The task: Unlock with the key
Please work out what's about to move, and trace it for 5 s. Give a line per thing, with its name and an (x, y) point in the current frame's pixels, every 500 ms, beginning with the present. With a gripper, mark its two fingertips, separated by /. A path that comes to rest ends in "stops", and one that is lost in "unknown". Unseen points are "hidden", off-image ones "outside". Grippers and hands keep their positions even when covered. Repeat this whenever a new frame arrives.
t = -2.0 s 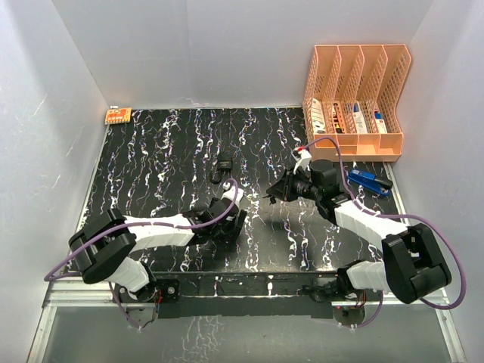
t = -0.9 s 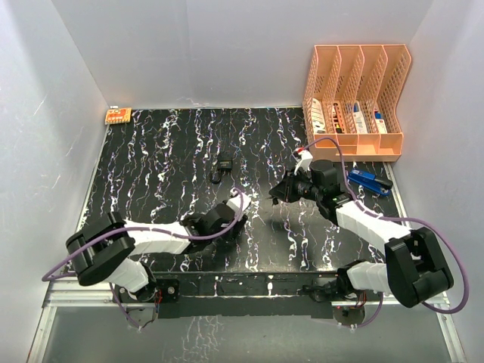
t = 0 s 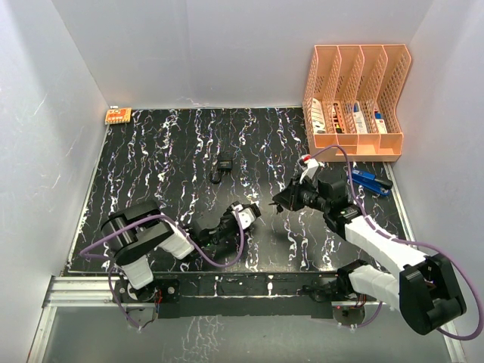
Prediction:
orange padlock: (252, 212) (254, 212) (255, 212) (255, 212) (255, 212) (256, 208) (257, 202) (258, 199) (256, 196) stops
black-headed keys: (277, 206) (275, 208) (271, 209) (270, 209) (269, 209) (268, 205) (268, 200) (268, 196) (266, 194) (265, 192) (264, 191)
robot's left gripper: (251, 207)/(257, 217) (256, 205)/(261, 216) (257, 205)/(262, 216) (257, 206)/(262, 217) (257, 206)/(262, 217) (258, 202)/(263, 213) (258, 196)/(264, 207) (258, 194)/(264, 204) (256, 191)/(263, 201) stops
robot's right gripper: (273, 197)/(274, 196) (270, 200)/(271, 199) (266, 201)/(268, 200) (265, 202)/(266, 202) (264, 203)/(265, 202) (262, 199)/(264, 198) (262, 193)/(264, 192) (262, 189)/(263, 189) (262, 186)/(266, 185) stops

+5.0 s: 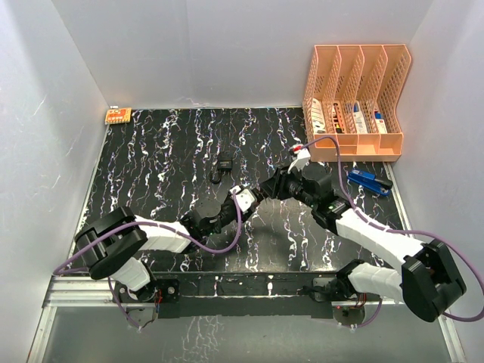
black-headed keys: (264, 191) (262, 191) (262, 188) (262, 187) (262, 187) hidden hidden hidden hidden (255, 168) (259, 166)
robot's left gripper: (253, 192)/(260, 202) (253, 193)/(260, 203) (253, 190)/(260, 200) (254, 188)/(260, 197) (253, 189)/(260, 198) (252, 187)/(260, 196) (250, 185)/(258, 193) (252, 186)/(261, 193) (241, 182)/(251, 186) (247, 173)/(257, 174) (255, 177)/(265, 176)
robot's right gripper: (260, 184)/(267, 182) (260, 184)/(261, 183) (258, 181)/(259, 181) (258, 179)/(259, 179) (256, 181)/(257, 180) (257, 180)/(258, 179) (257, 178)/(258, 178) (258, 176)/(263, 177) (280, 167)/(296, 170) (277, 189)/(294, 191) (268, 191)/(285, 194)

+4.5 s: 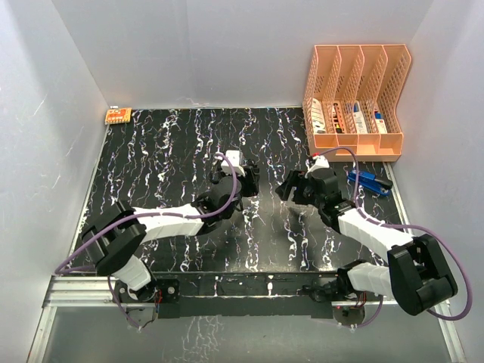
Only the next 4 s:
robot's left gripper: (247, 173)/(258, 174) (255, 176)/(265, 176) (262, 175)/(271, 174) (255, 176)/(265, 175) (236, 182)/(247, 182) (247, 182)/(257, 182) (248, 180)/(268, 180) (223, 162)/(249, 160) (179, 193)/(205, 187)
robot's right gripper: (277, 189)/(294, 191) (268, 191)/(285, 194) (261, 192)/(277, 194) (266, 187)/(283, 190) (280, 178)/(303, 181) (281, 183)/(304, 186) (281, 184)/(305, 187) (282, 184)/(306, 187) (285, 185)/(309, 188)

